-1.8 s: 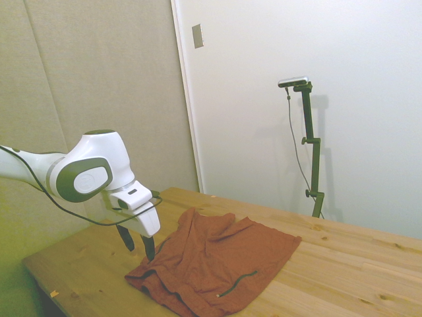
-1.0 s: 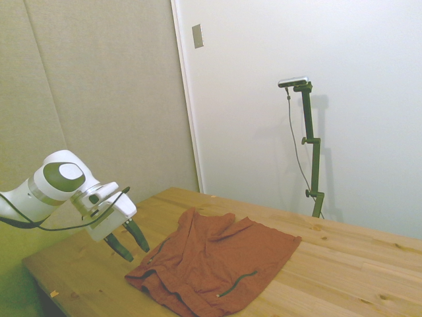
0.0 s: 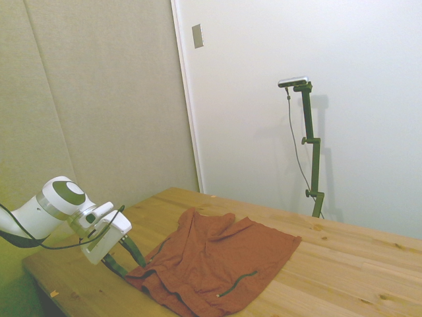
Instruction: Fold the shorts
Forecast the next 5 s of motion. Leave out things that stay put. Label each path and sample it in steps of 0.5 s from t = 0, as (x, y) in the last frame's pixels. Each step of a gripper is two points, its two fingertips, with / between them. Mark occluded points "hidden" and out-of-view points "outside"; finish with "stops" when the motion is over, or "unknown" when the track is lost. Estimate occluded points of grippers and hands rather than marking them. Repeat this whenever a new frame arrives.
rust-orange shorts: (212, 262) (213, 262) (214, 262) (213, 261) (213, 261) (214, 261) (218, 263) (221, 266) stops
gripper: (143, 264)/(129, 277) (142, 267)/(130, 278) (139, 273)/(133, 278) (136, 272)/(136, 273) (132, 259)/(132, 259) (140, 241)/(140, 241) (176, 264)/(176, 264) (207, 300)/(207, 300) outside/(217, 316) (225, 311)/(212, 299) (184, 273)/(163, 274)

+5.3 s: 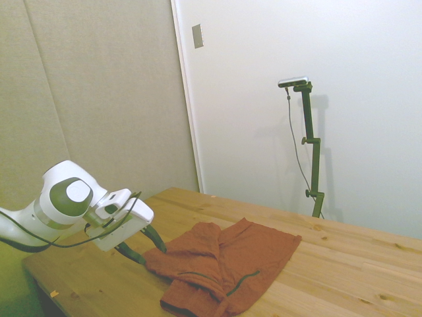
rust-orange shorts: (222, 267) (222, 267) (222, 267) (222, 267) (223, 267) (223, 267) (223, 267) (224, 267) (227, 266) (231, 267) (234, 268)
gripper: (164, 250)/(145, 261) (157, 247)/(141, 261) (160, 248)/(144, 261) (164, 243)/(149, 256) (167, 240)/(152, 252) (165, 244)/(154, 253) (162, 250)/(157, 254) (160, 253)/(160, 253) (200, 220)/(200, 220) (242, 216)/(242, 216) (265, 211)/(265, 211)

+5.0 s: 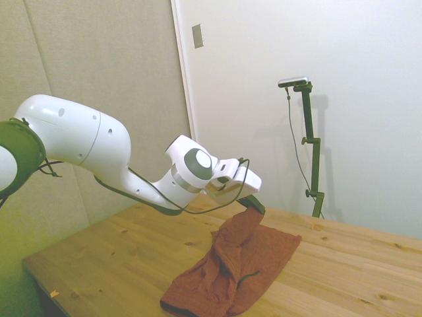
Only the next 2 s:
gripper: (265, 211)/(265, 211) (290, 217)/(290, 217) (312, 219)/(310, 219) (296, 219)/(285, 217) (233, 223)/(216, 217)

